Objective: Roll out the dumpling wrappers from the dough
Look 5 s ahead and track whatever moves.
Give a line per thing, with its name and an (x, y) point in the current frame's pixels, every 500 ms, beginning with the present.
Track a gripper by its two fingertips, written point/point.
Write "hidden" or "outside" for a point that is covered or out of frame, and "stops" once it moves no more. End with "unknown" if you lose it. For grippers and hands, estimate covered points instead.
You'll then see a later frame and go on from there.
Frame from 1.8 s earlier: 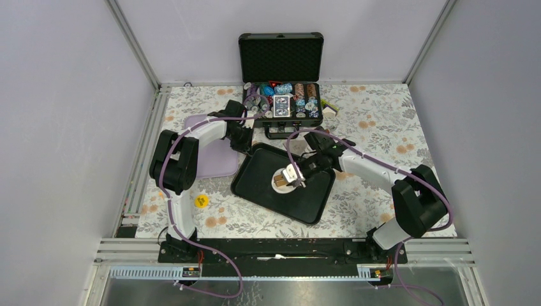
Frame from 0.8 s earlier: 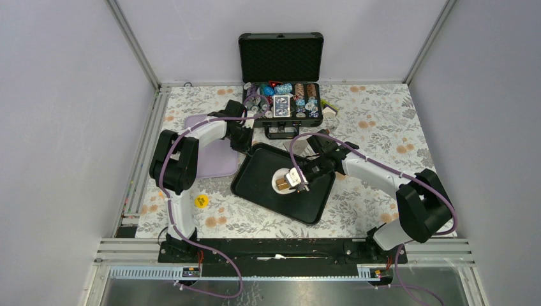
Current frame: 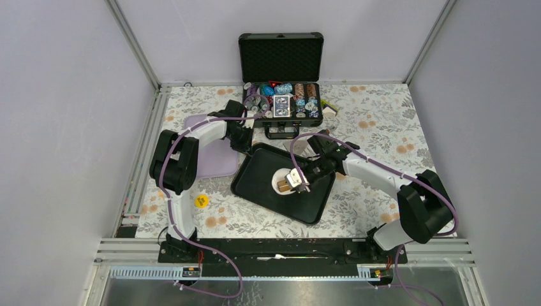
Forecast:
wooden dough roller: (287, 183) (288, 184) (288, 185) (298, 193) (301, 196) (293, 188) (285, 181) (281, 179) (281, 186) (287, 183) (290, 175)
robot's right gripper: (291, 192)/(287, 185) (292, 192)/(288, 186) (293, 194)/(289, 187) (294, 196)/(290, 189) (294, 192)/(293, 185) (280, 159)/(283, 154) (276, 166)/(279, 162) (273, 174)/(276, 169) (271, 179)/(273, 174) (282, 164)/(285, 160) (282, 177)/(284, 172)

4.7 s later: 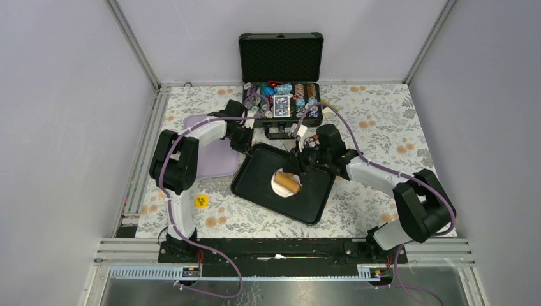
wooden dough roller: (291, 177) (289, 174) (287, 171) (285, 168) (279, 175) (278, 180) (283, 181) (287, 182) (285, 185) (285, 179) (286, 175)
robot's right gripper: (283, 169)/(286, 164) (280, 184)/(281, 179) (279, 162)/(282, 157) (276, 162)/(279, 156) (266, 174)/(269, 169) (265, 177)/(268, 171) (279, 172)/(282, 167) (279, 175)/(281, 170) (278, 175)/(280, 170) (278, 165)/(282, 160) (274, 169)/(277, 164)

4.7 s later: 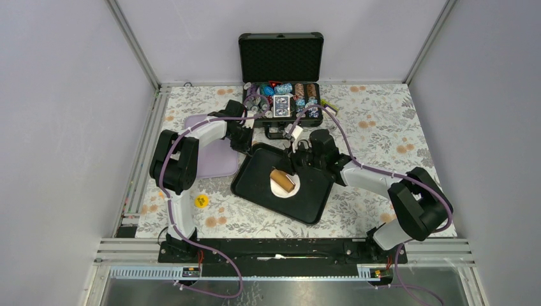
wooden dough roller: (286, 176) (287, 174) (288, 173) (290, 168) (289, 163) (284, 165) (281, 167) (282, 167) (283, 167) (277, 175) (293, 170)
black tray: (283, 183) (283, 182) (284, 180) (286, 176) (288, 171) stops
white dough disc: (286, 183) (286, 182) (286, 180) (288, 176) (290, 172) stops
robot's right gripper: (276, 167)/(280, 162) (272, 171)/(275, 166) (270, 172)/(273, 167) (284, 152)/(289, 149) (281, 152)/(286, 148) (274, 157)/(279, 153) (275, 155)/(280, 152) (288, 151)/(293, 147) (275, 161)/(279, 156) (267, 169)/(270, 164) (281, 162)/(285, 157)

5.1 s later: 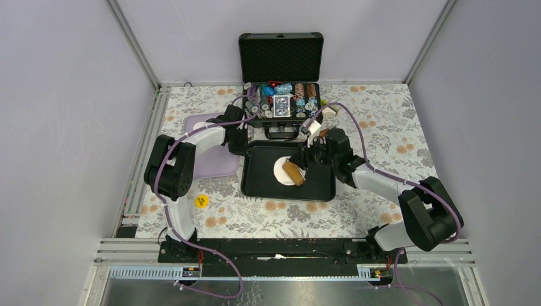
wooden dough roller: (298, 168) (287, 175) (286, 173) (288, 163) (280, 171) (281, 176) (287, 168) (285, 168) (282, 176) (292, 156) (290, 156)
robot's left gripper: (247, 155)/(248, 155) (247, 155)/(247, 155) (247, 155)/(247, 155) (247, 155)/(247, 155) (247, 155)/(247, 155) (247, 155)/(247, 155) (246, 154)/(247, 154) (246, 154)/(247, 154) (246, 154)/(247, 154) (232, 157)/(251, 156) (242, 129)/(261, 134)
robot's right gripper: (289, 159)/(293, 155) (280, 168)/(283, 163) (275, 165)/(278, 161) (279, 153)/(283, 149) (270, 163)/(273, 158) (267, 169)/(271, 163) (281, 155)/(285, 151) (274, 161)/(278, 156) (267, 171)/(270, 165) (283, 143)/(287, 137) (286, 143)/(288, 139)

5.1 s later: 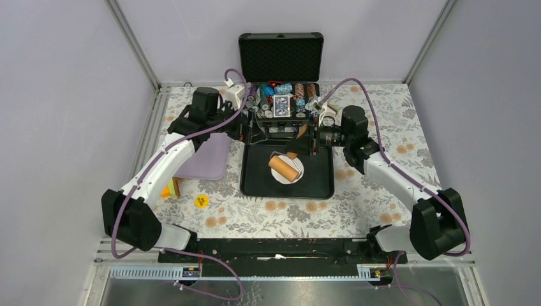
wooden dough roller: (288, 160) (288, 166) (289, 167) (284, 166) (279, 174) (280, 175) (280, 176) (282, 167) (277, 170) hidden hidden
robot's left gripper: (251, 129)/(267, 137) (276, 155)/(283, 164) (283, 166)/(283, 167) (277, 170)/(277, 170) (274, 174)/(274, 174) (274, 176)/(274, 177) (263, 160)/(271, 168) (235, 146)/(253, 150) (231, 155)/(249, 156) (244, 158)/(246, 158) (245, 156)/(245, 156)
robot's right gripper: (285, 148)/(286, 144) (285, 153)/(285, 150) (285, 153)/(285, 149) (288, 157)/(290, 148) (289, 161)/(289, 154) (286, 164)/(286, 160) (285, 166)/(287, 161) (282, 161)/(286, 155) (275, 170)/(279, 163) (276, 166)/(280, 160) (276, 173)/(279, 166)

